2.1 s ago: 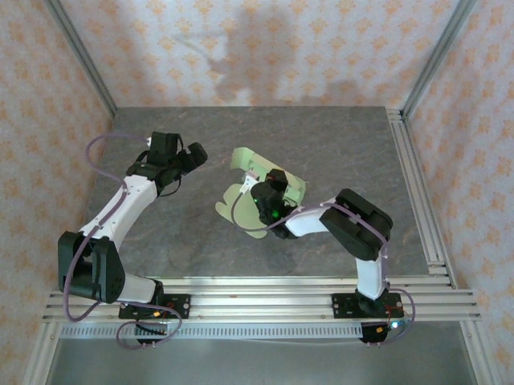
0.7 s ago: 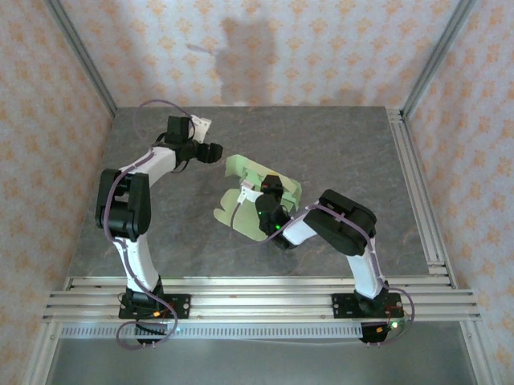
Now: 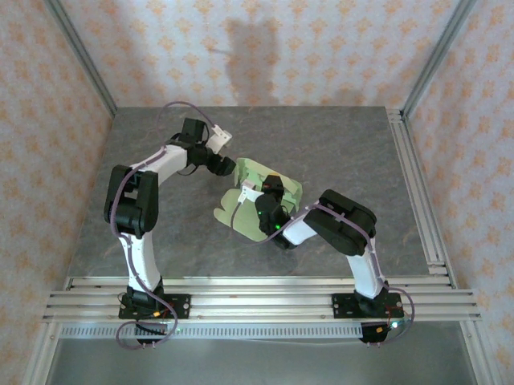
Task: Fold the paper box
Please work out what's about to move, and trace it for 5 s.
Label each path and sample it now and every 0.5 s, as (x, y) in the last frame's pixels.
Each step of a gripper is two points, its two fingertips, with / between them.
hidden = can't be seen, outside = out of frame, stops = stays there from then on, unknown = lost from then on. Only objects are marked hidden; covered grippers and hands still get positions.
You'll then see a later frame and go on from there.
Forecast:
robot's left gripper: (221, 155)/(234, 166) (228, 166)/(237, 176) (235, 172)/(240, 179) (237, 171)/(241, 179) (236, 171)/(241, 179) (224, 157)/(228, 161) (235, 164)/(238, 168) (234, 167)/(238, 172) (234, 165)/(239, 172) (236, 168)/(240, 175) (234, 178)/(240, 185)

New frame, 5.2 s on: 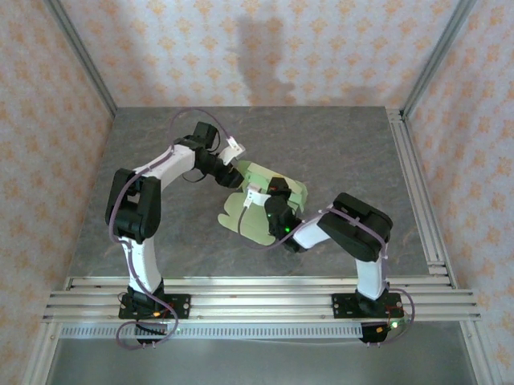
light green paper box: (263, 203) (268, 205) (270, 209) (270, 215) (275, 215) (275, 220) stops
robot's left gripper: (237, 175)/(243, 182) (239, 173)/(247, 181) (223, 169)/(235, 176) (224, 168)/(236, 174) (234, 178)/(244, 184) (243, 188)/(252, 195) (250, 193)/(257, 200) (251, 194)/(258, 202) (251, 203)/(257, 211) (244, 203)/(251, 210) (242, 194)/(249, 201)
robot's right gripper: (277, 176)/(277, 176) (285, 178)/(285, 178) (286, 178)/(286, 178) (282, 186)/(282, 186) (287, 189)/(287, 189) (289, 194)/(289, 194) stops

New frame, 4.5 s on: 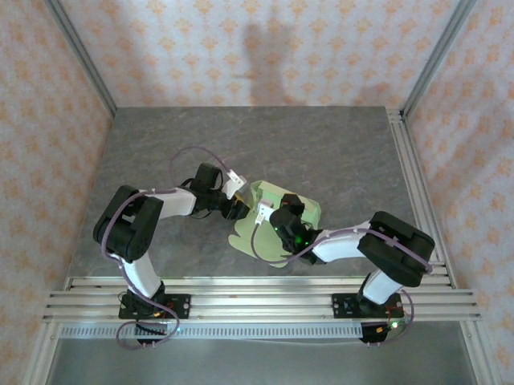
light green paper box: (275, 222) (275, 222) (275, 221) (275, 219) (274, 218) (266, 215) stops
robot's left gripper: (244, 203)/(251, 210) (243, 194)/(249, 201) (253, 196)/(258, 203) (259, 193)/(264, 198) (261, 192)/(264, 195) (259, 190)/(262, 192) (261, 190)/(264, 193) stops
robot's right gripper: (289, 193)/(289, 193) (289, 193)/(289, 193) (289, 193)/(289, 193) (288, 192)/(288, 192) (289, 192)/(289, 192) (277, 197)/(288, 181) (279, 178)/(306, 165) (291, 158)/(311, 161) (275, 174)/(290, 179) (270, 177)/(282, 182) (270, 176)/(281, 181)

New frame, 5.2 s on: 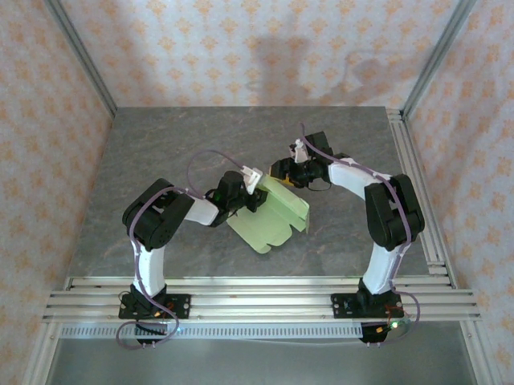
light green paper box: (268, 213) (268, 213) (267, 213) (267, 213) (267, 213) (271, 212) (274, 207) stops
robot's left gripper: (264, 189)/(267, 192) (264, 185)/(268, 188) (263, 185)/(267, 188) (263, 186)/(266, 188) (266, 189)/(267, 189) (268, 188)/(269, 189) (275, 180)/(276, 180) (275, 177)/(276, 177) stops
robot's right gripper: (270, 176)/(281, 181) (271, 177)/(281, 182) (270, 177)/(280, 183) (270, 178)/(280, 184) (270, 178)/(280, 184) (281, 167)/(295, 177) (293, 174)/(304, 184) (284, 179)/(294, 188) (283, 179)/(293, 187) (282, 177)/(292, 185) (294, 173)/(305, 182)

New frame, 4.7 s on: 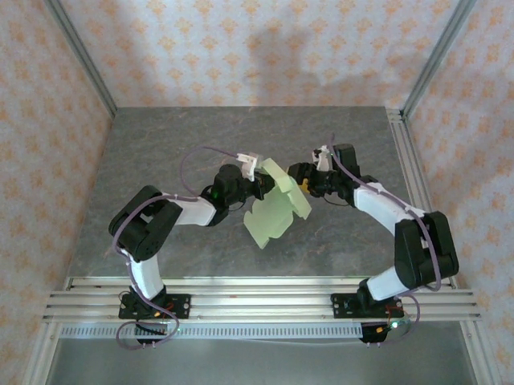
light green paper box: (276, 201) (276, 206) (275, 210) (275, 212) (275, 212) (275, 208) (273, 184) (273, 163) (275, 155) (277, 155) (279, 158)
robot's left gripper: (275, 175)/(276, 175) (273, 179)/(274, 179) (268, 184)/(269, 185) (270, 183)/(271, 184) (270, 185)/(270, 185) (266, 184)/(267, 184) (257, 177)/(258, 177) (263, 160)/(264, 159) (267, 156)/(268, 155) stops
robot's right gripper: (285, 176)/(296, 184) (298, 171)/(310, 179) (287, 160)/(303, 165) (268, 173)/(282, 179) (269, 176)/(278, 181) (277, 164)/(291, 171) (323, 156)/(336, 167) (313, 155)/(320, 168) (295, 138)/(300, 151) (292, 141)/(296, 150) (294, 144)/(297, 150)

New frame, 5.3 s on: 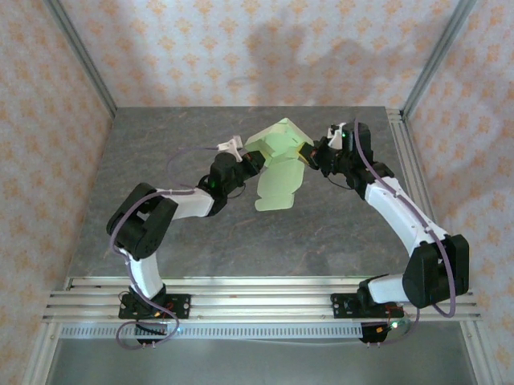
light green paper box: (279, 161) (281, 160) (280, 159) (272, 160) (269, 163) (267, 166) (265, 168) (265, 168) (265, 168) (264, 171) (267, 177)
robot's left gripper: (263, 153)/(264, 153) (260, 156)/(261, 155) (261, 150)/(262, 150) (249, 154)/(249, 154) (244, 157)/(245, 157) (242, 159)/(243, 158) (240, 160)/(241, 160) (238, 160)/(239, 160) (238, 160)/(239, 160) (238, 162)/(239, 162) (244, 168)/(245, 168)
robot's right gripper: (298, 151)/(298, 151) (298, 152)/(298, 153) (302, 144)/(316, 155) (298, 146)/(312, 154) (277, 135)/(295, 138) (256, 123)/(276, 124) (260, 132)/(275, 133) (263, 135)/(269, 136) (264, 134)/(266, 134) (265, 130)/(284, 132) (307, 135)/(320, 141)

